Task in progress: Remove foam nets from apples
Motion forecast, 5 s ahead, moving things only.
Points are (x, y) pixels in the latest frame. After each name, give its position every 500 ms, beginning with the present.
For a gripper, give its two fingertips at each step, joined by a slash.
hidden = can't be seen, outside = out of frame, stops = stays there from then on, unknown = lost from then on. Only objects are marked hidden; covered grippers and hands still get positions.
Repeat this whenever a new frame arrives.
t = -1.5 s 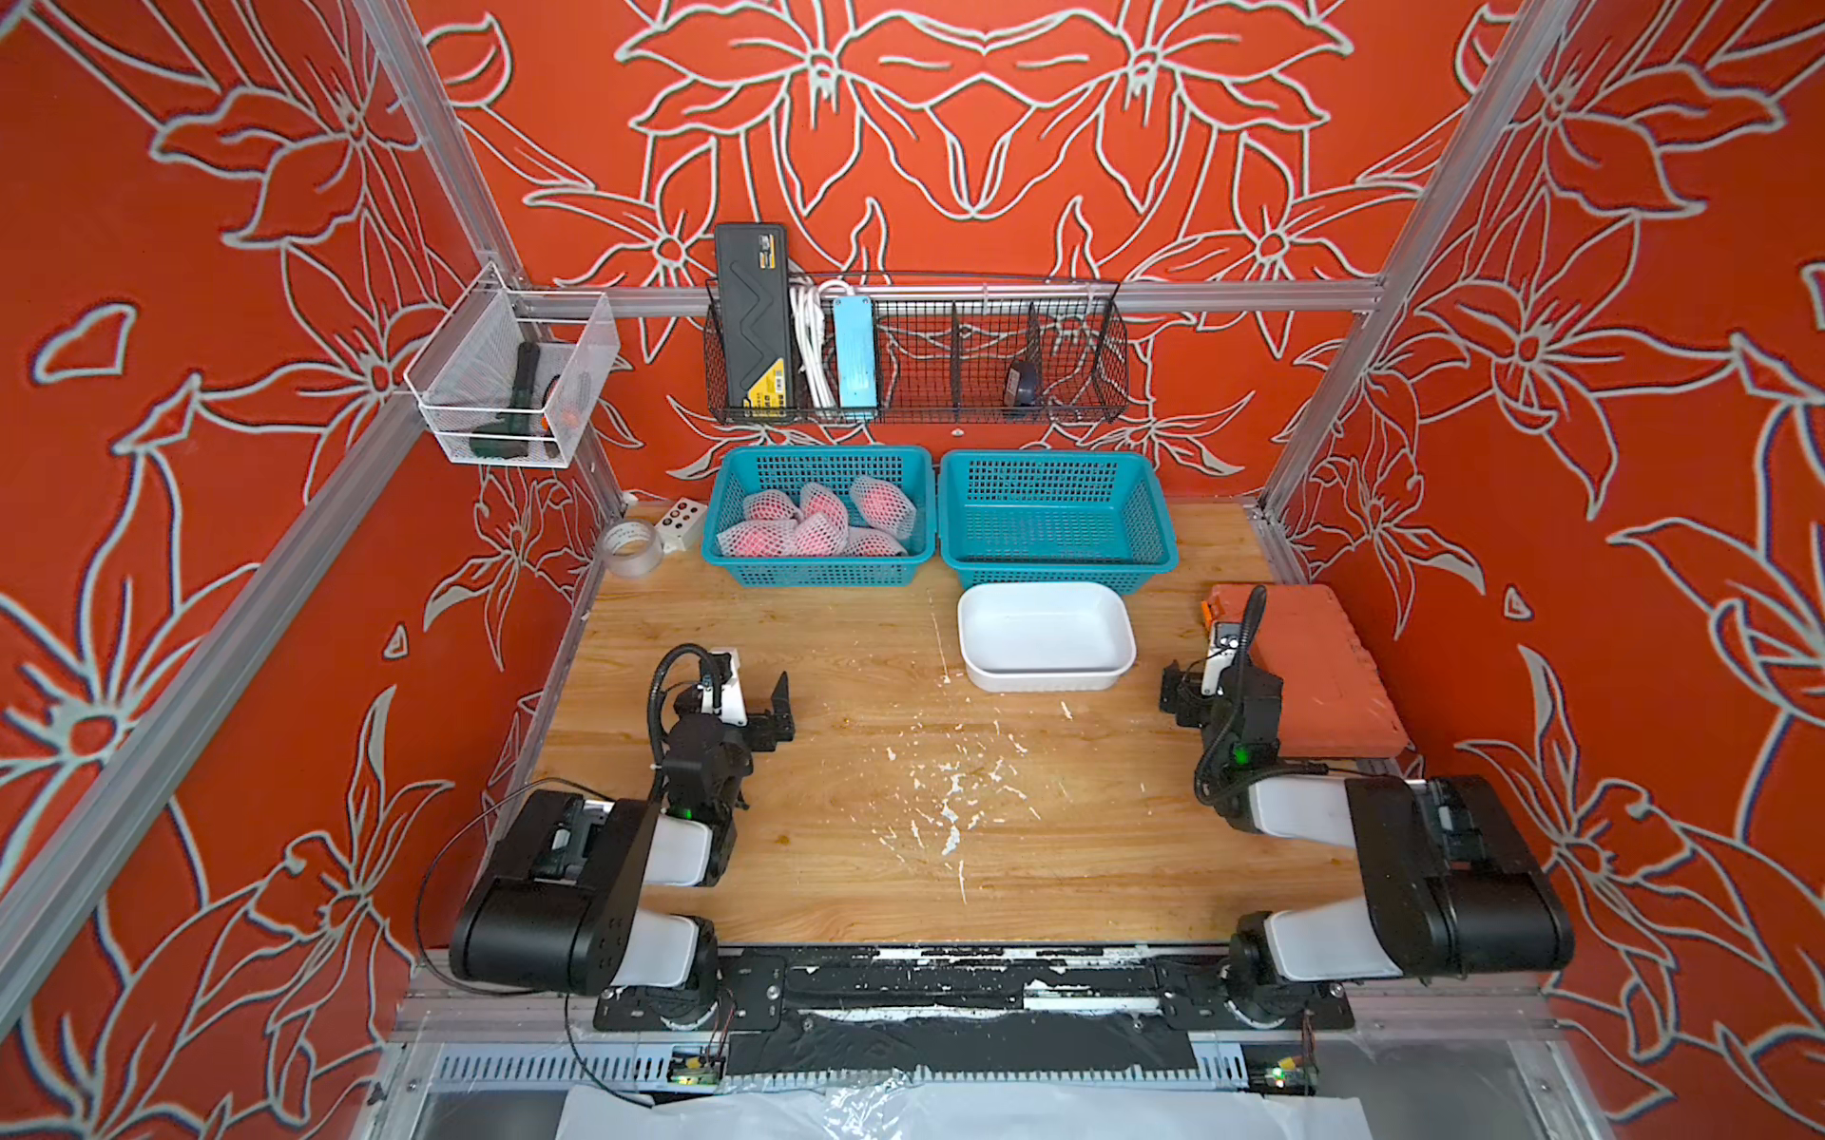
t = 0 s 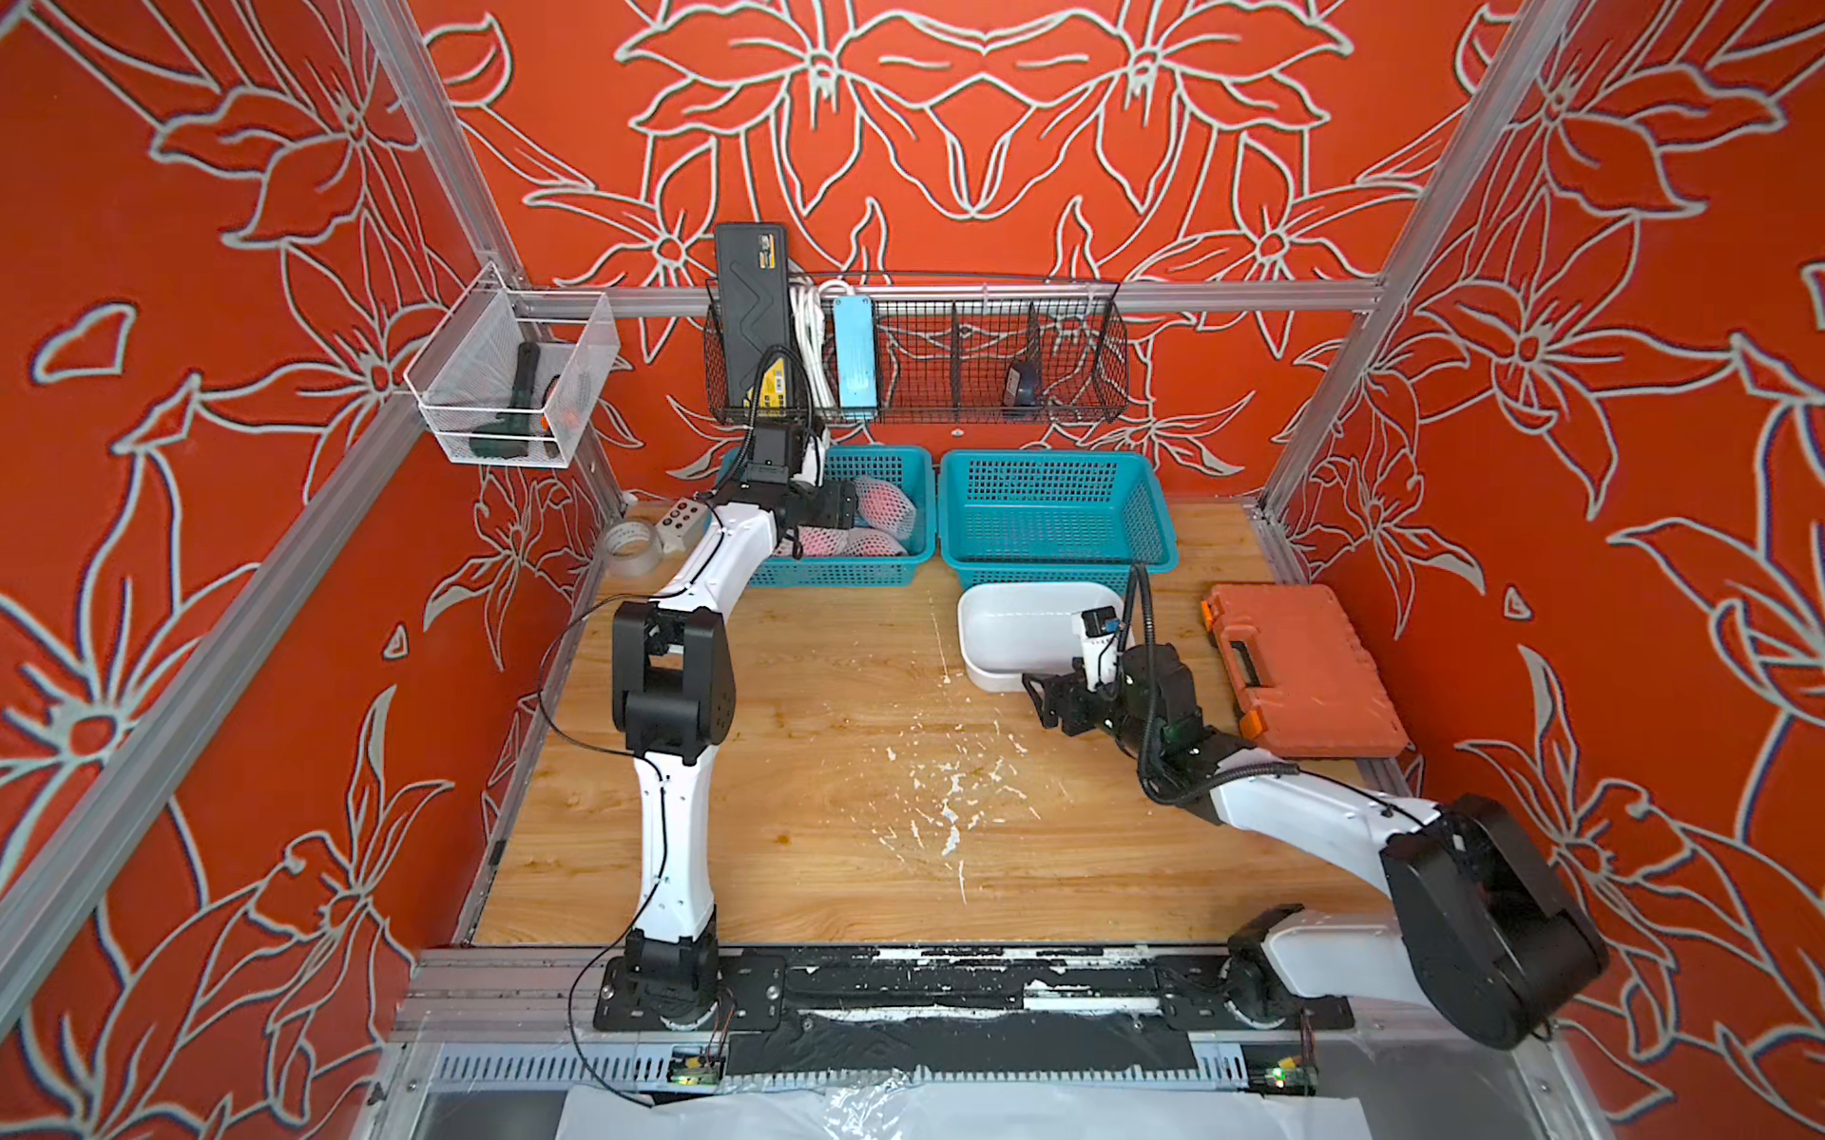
left gripper: (798, 484)/(853, 487) (763, 496)/(815, 497) (748, 506)/(799, 505) (739, 516)/(790, 513) (741, 534)/(791, 531) (741, 536)/(793, 533) (742, 539)/(794, 535) (745, 549)/(797, 542) stops

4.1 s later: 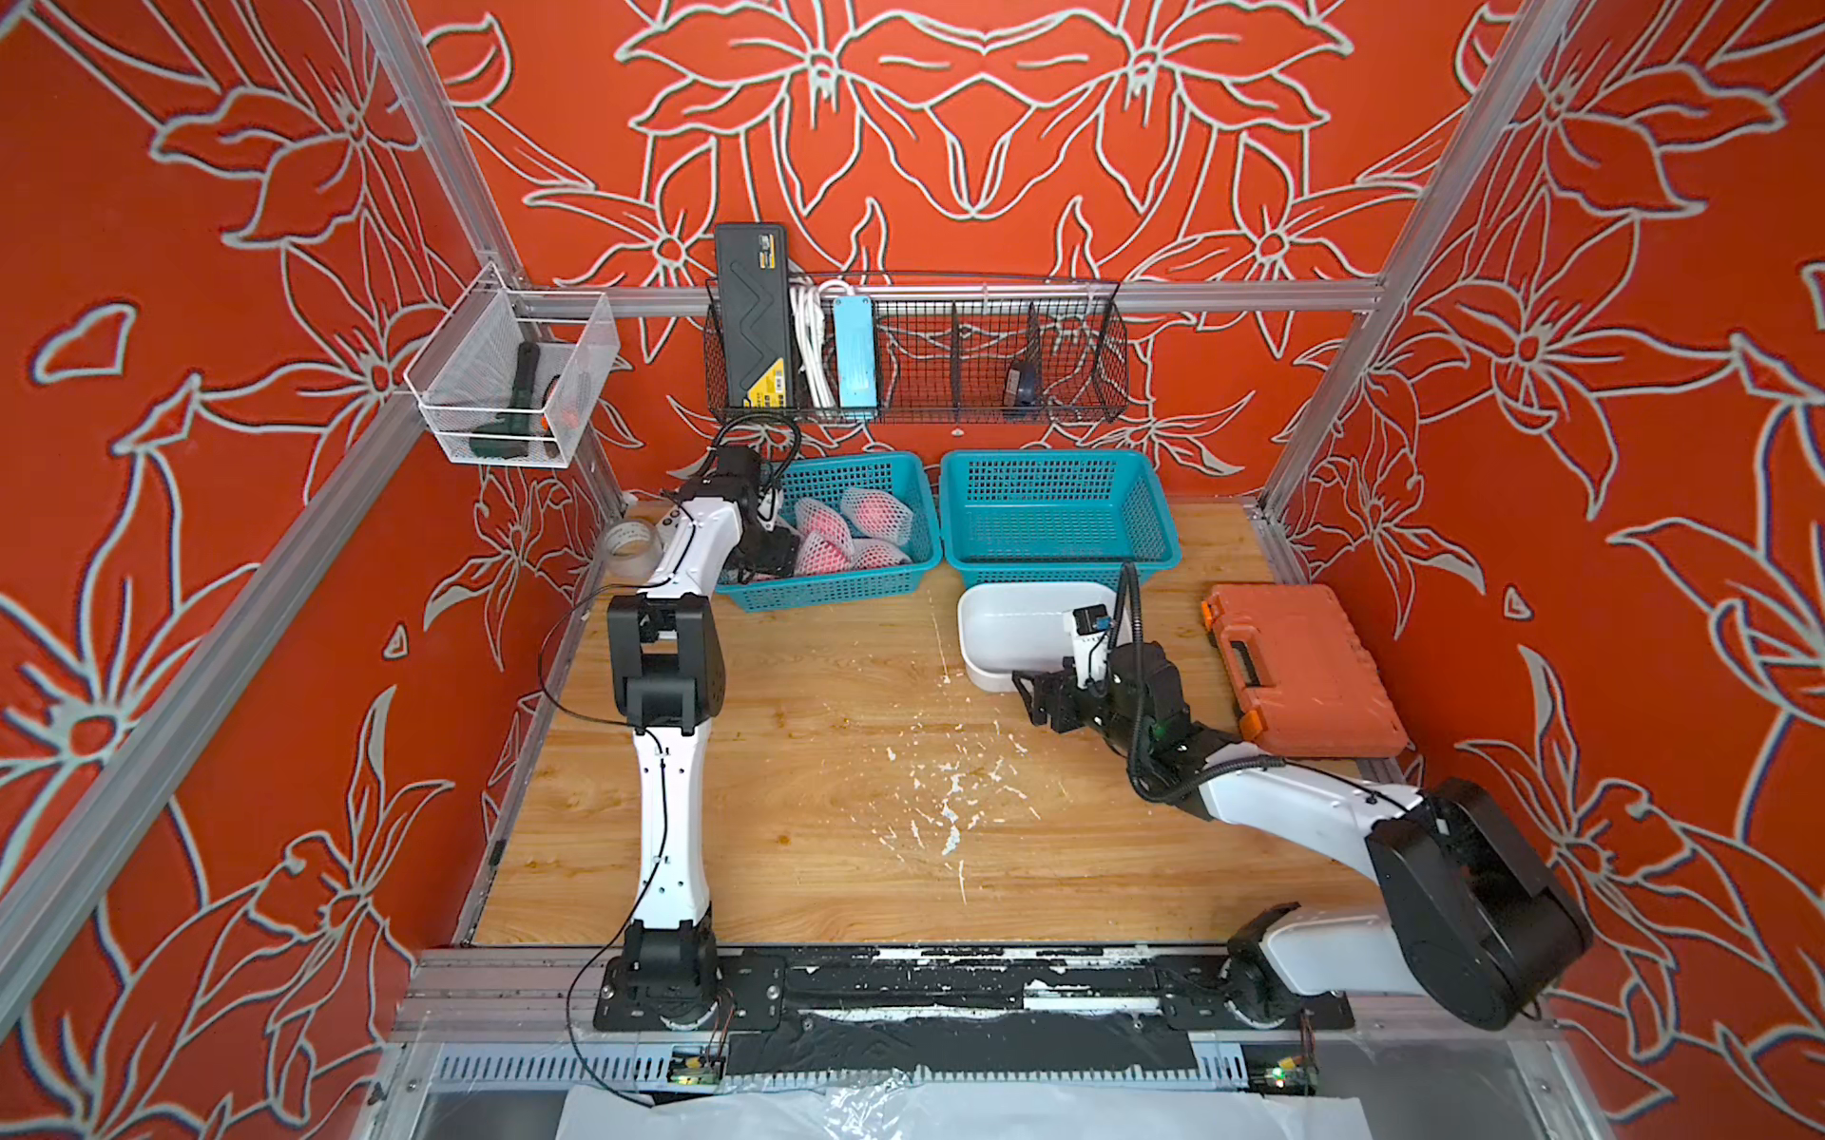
red apple: hidden hidden hidden hidden hidden hidden hidden (761, 581) (759, 559) (829, 592) (906, 681)
white foam net: hidden hidden hidden hidden hidden hidden hidden (756, 581) (758, 559) (829, 589) (906, 681)
left gripper: (747, 556)/(798, 547) (747, 556)/(796, 547) (747, 556)/(793, 547) (754, 560)/(797, 552) (760, 563)/(800, 557) (767, 567)/(804, 561) (769, 572)/(799, 566) (770, 561)/(792, 558) (770, 531)/(790, 528) (841, 572)/(858, 576) (915, 673)/(933, 683)

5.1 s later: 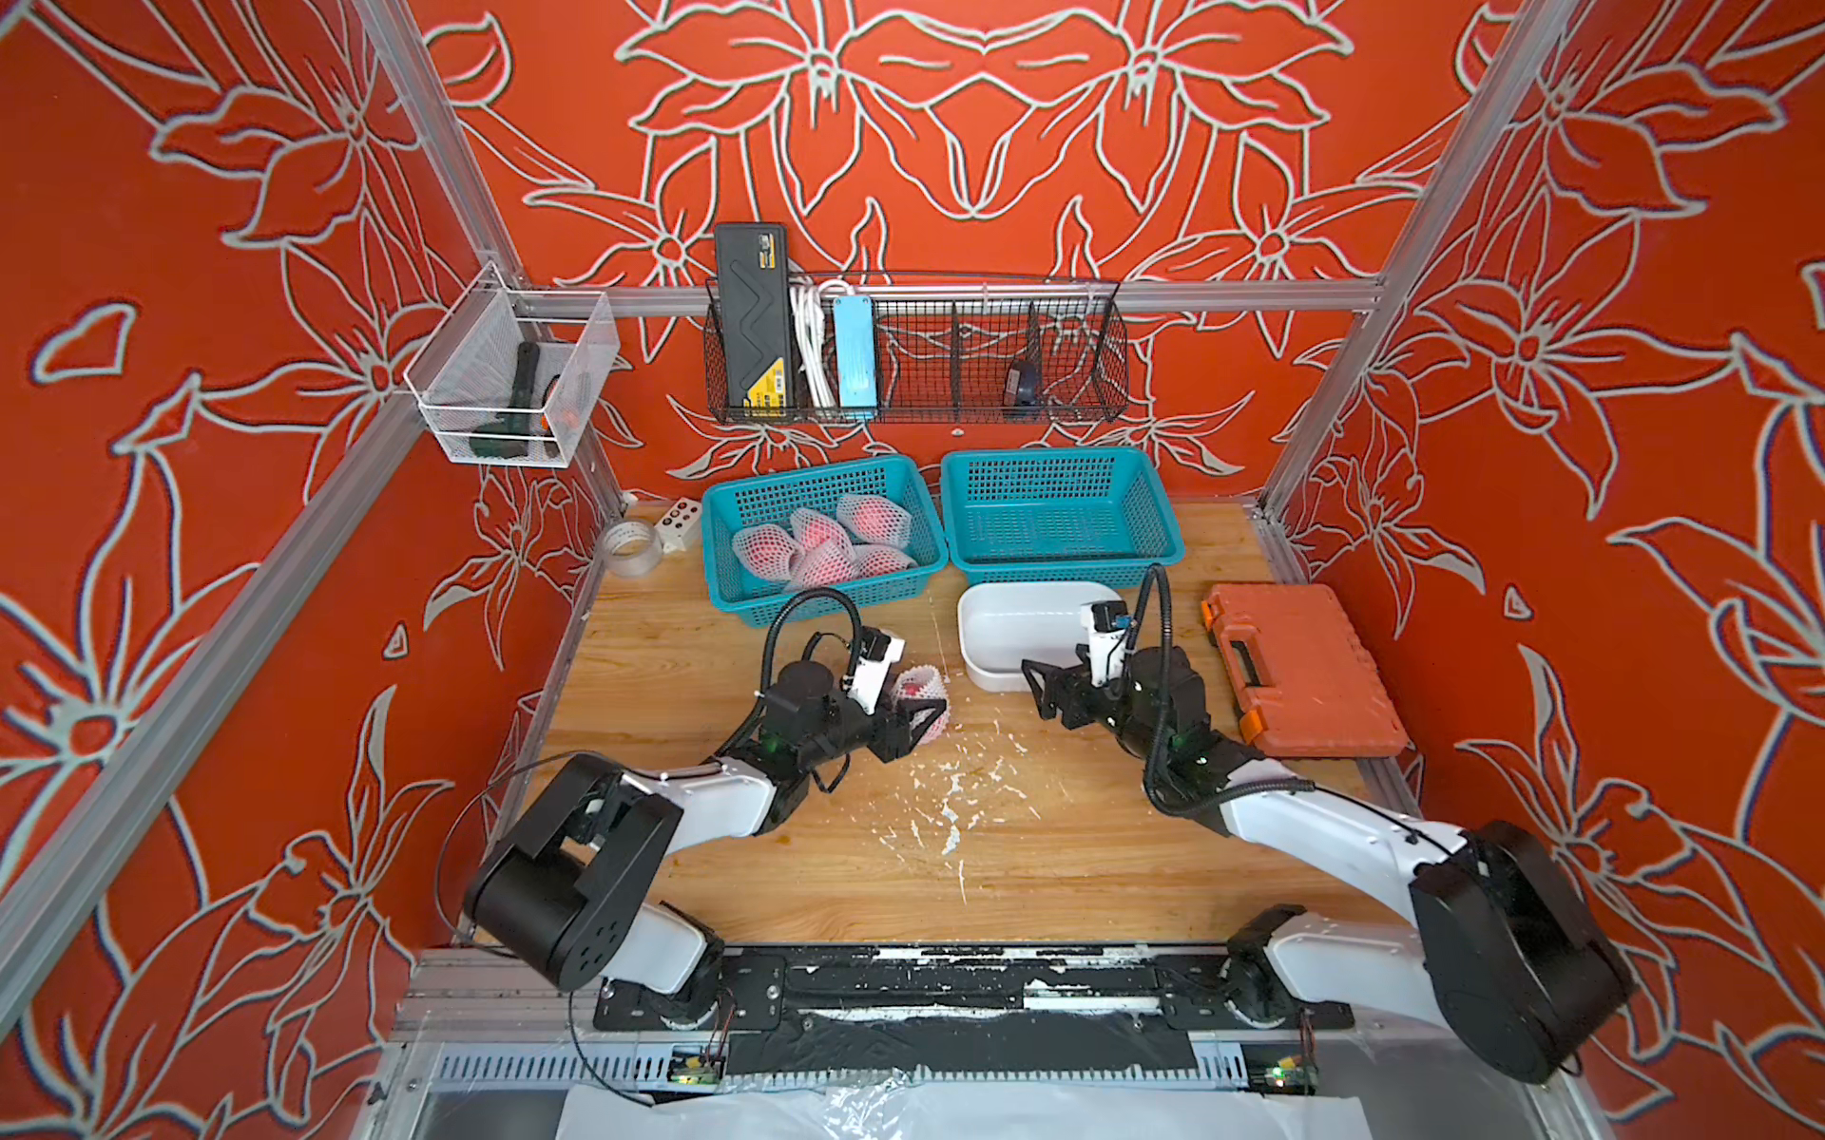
red apple: (921, 701) (938, 715) (952, 721) (951, 722) (945, 721) (939, 721) (931, 714) (948, 717) (957, 750) stops
white foam net: (921, 701) (938, 715) (952, 721) (955, 722) (950, 721) (943, 721) (934, 714) (948, 710) (957, 742) stops
left gripper: (930, 695)/(947, 707) (941, 707)/(958, 715) (917, 686)/(954, 699) (864, 697)/(915, 722) (829, 710)/(887, 741) (829, 712)/(887, 743) (837, 694)/(896, 726) (841, 690)/(898, 716) (843, 697)/(901, 722) (855, 703)/(913, 735) (902, 720)/(950, 763)
right gripper: (1021, 661)/(1078, 647) (992, 693)/(1038, 667) (992, 691)/(1040, 663) (977, 731)/(1022, 692) (947, 756)/(988, 712) (943, 728)/(970, 703) (942, 701)/(958, 690) (948, 686)/(960, 680) (940, 711)/(954, 703) (927, 714)/(950, 701) (974, 669)/(1011, 644)

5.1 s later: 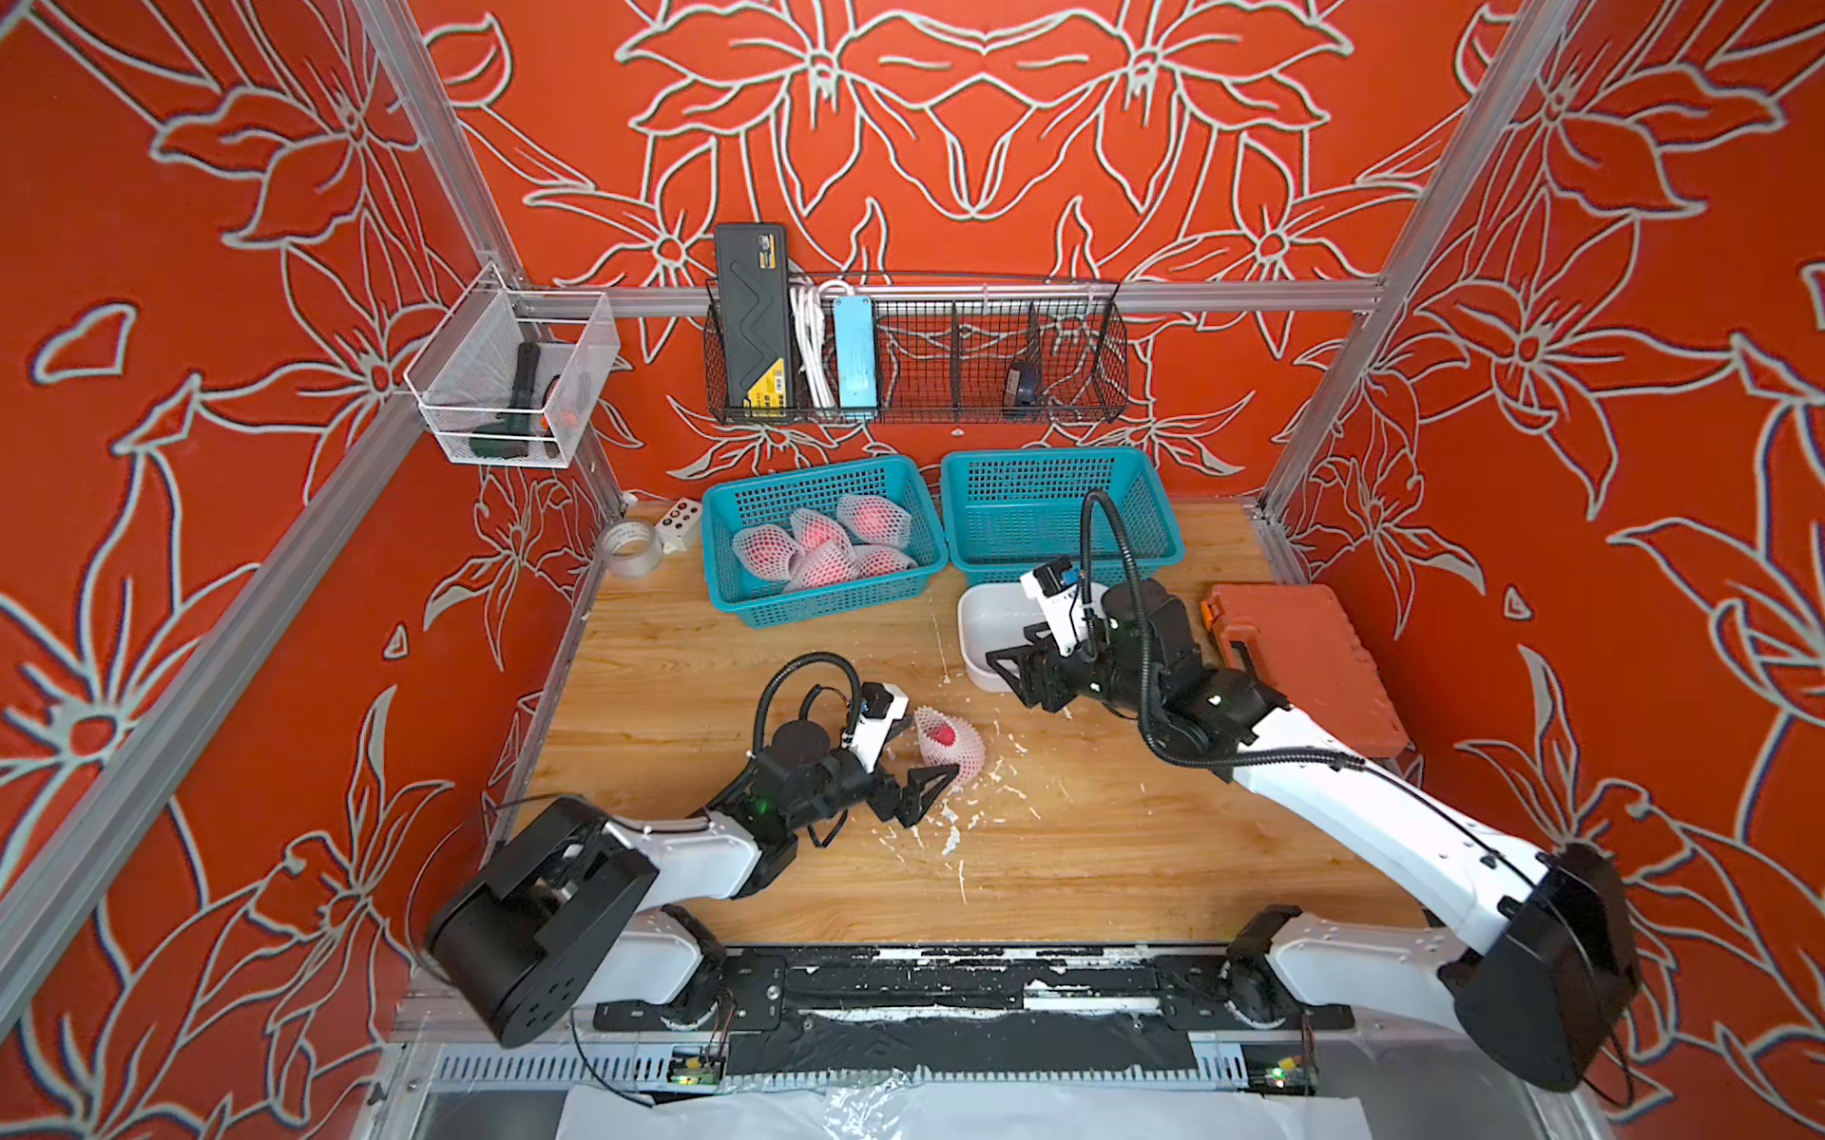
white foam net: (950, 747) (950, 747) (958, 735) (969, 721) (969, 730) (972, 737) (981, 741) (969, 723) (958, 712) (1019, 601) hidden
left gripper: (912, 724)/(958, 769) (944, 715)/(978, 735) (961, 704)/(972, 712) (972, 681)/(984, 687) (978, 697)/(989, 702) (980, 705)/(992, 710) (978, 698)/(990, 704) (980, 695)/(992, 703) (969, 675)/(981, 681) (1029, 580)/(1040, 585) (1068, 563)/(1079, 569)
right gripper: (987, 658)/(1027, 630) (981, 690)/(1021, 661) (1029, 690)/(1078, 667) (1035, 681)/(1084, 658) (1035, 681)/(1084, 658) (1036, 682)/(1084, 659) (1038, 684)/(1086, 661) (1039, 683)/(1087, 660) (1041, 681)/(1089, 658) (1106, 675)/(1165, 666) (1134, 673)/(1195, 670)

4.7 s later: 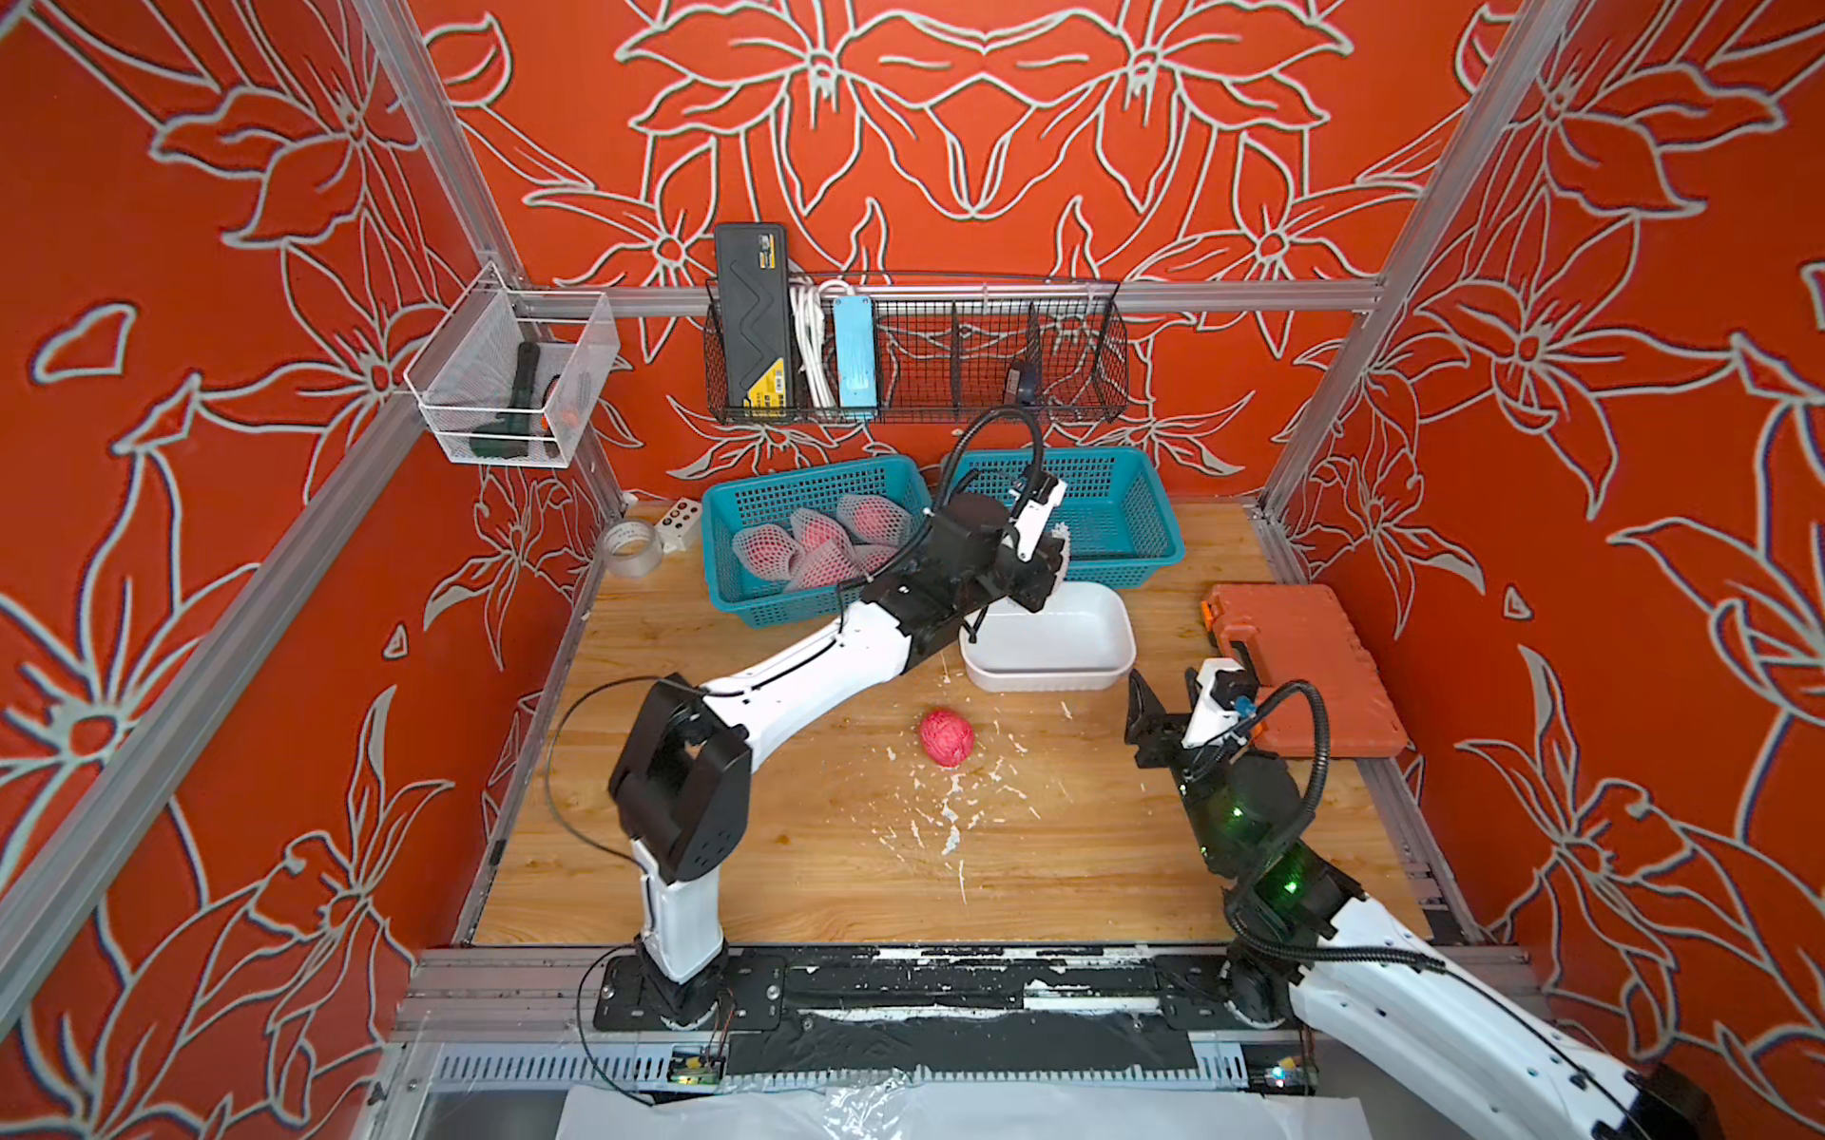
red apple: (944, 738) (944, 738) (944, 738) (944, 738) (944, 738) (942, 736) (936, 738) (971, 665) (1038, 536) hidden (1101, 531)
white foam net: (1044, 556) hidden hidden (1052, 610) stops
left gripper: (1052, 541)/(1064, 547) (1078, 577)/(1090, 583) (1084, 605)/(1111, 617) (1032, 576)/(1069, 594) (899, 642)/(952, 657) (822, 720)/(885, 734) (818, 735)/(881, 750) (847, 682)/(908, 694) (904, 589)/(963, 598) (907, 577)/(964, 586) (887, 565)/(944, 572)
right gripper: (1132, 673)/(1195, 670) (1134, 673)/(1195, 670) (1135, 673)/(1195, 670) (1125, 675)/(1183, 672) (1018, 706)/(1066, 690) (927, 740)/(970, 710) (911, 754)/(949, 718) (951, 683)/(981, 647) (1047, 546)/(1068, 515) (1095, 519)/(1116, 492) (1111, 516)/(1133, 487)

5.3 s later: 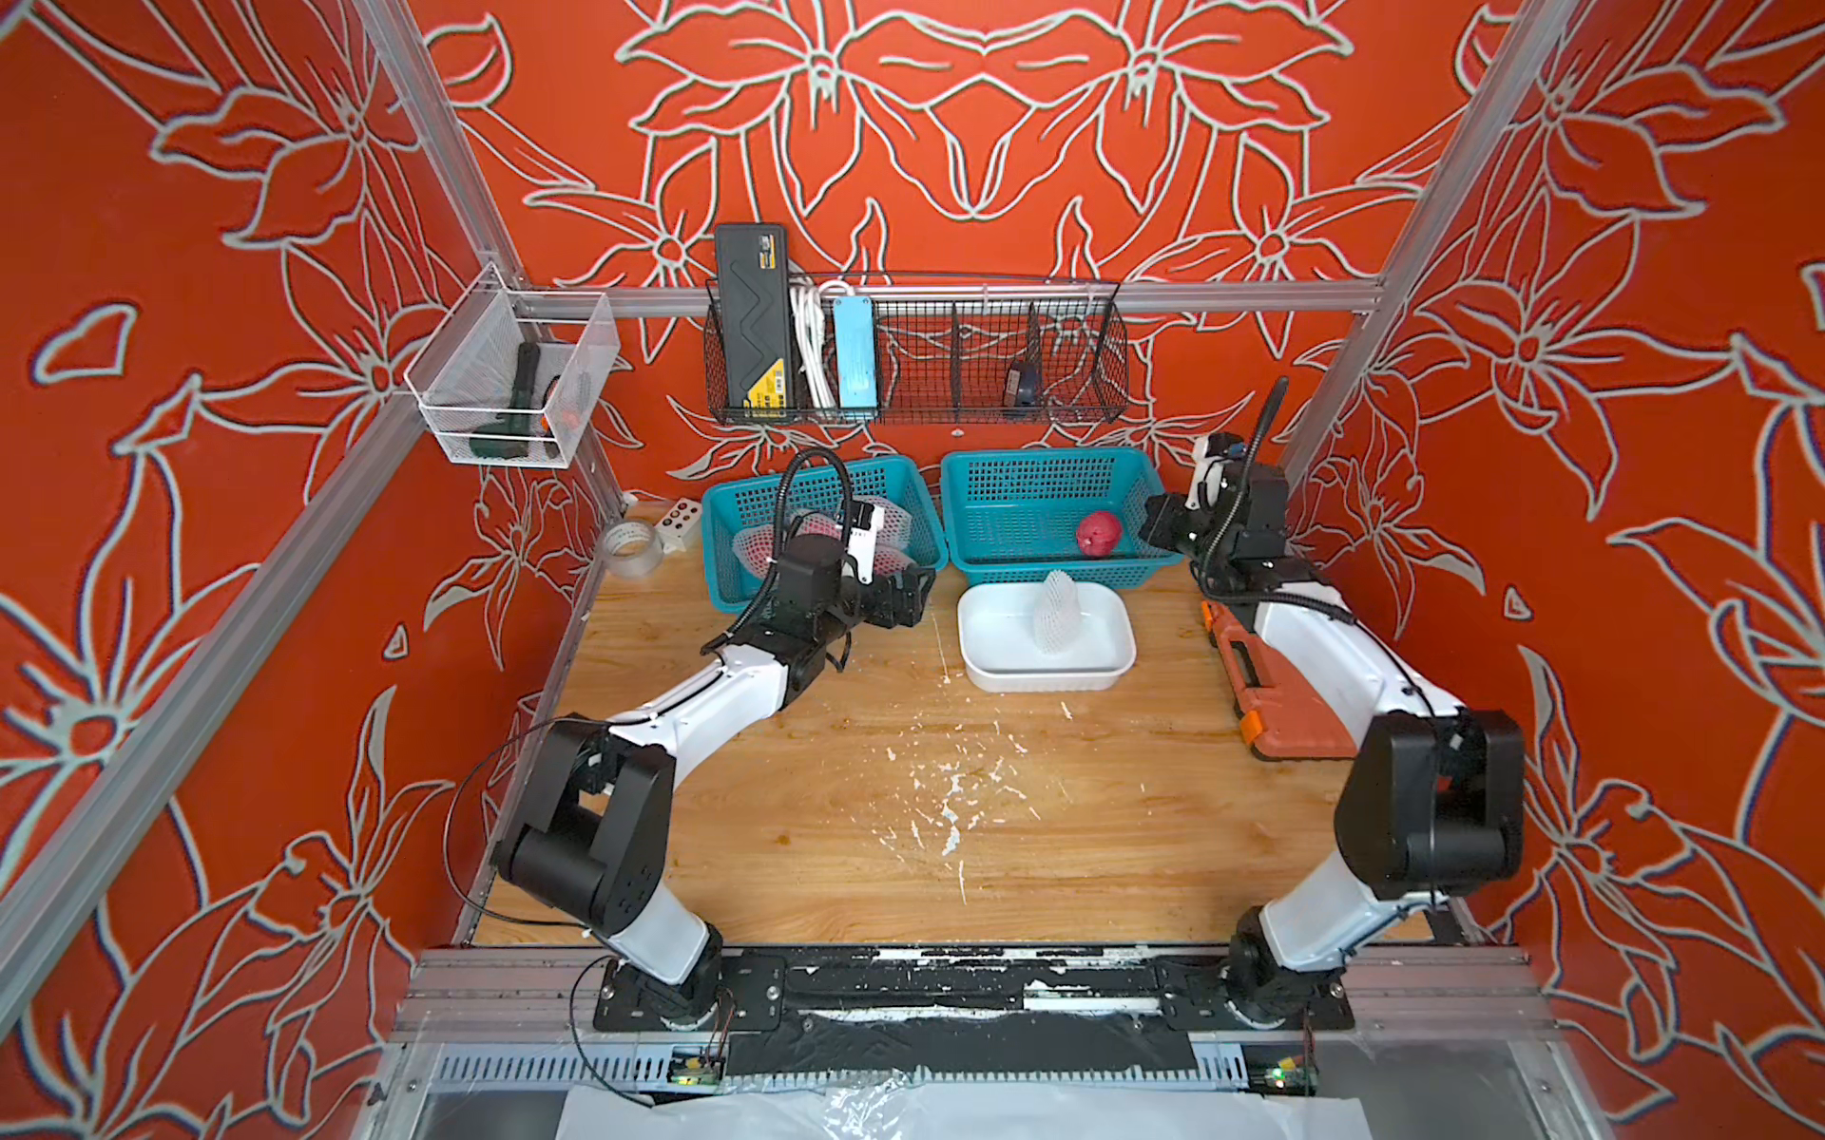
white foam net: (1055, 610) (1055, 610) (1027, 623) stops
left gripper: (878, 561)/(935, 567) (856, 556)/(912, 561) (841, 537)/(897, 543) (817, 506)/(871, 510) (784, 495)/(835, 495) (768, 505)/(820, 505) (756, 516)/(807, 515) (756, 530)/(807, 528) (758, 534)/(809, 529) (765, 531)/(803, 525) (774, 526)/(799, 522)
right gripper: (1144, 524)/(1161, 496) (1078, 598)/(1098, 564) (1013, 604)/(1043, 572) (1004, 629)/(1041, 601) (998, 705)/(1040, 680) (995, 697)/(1034, 673) stops

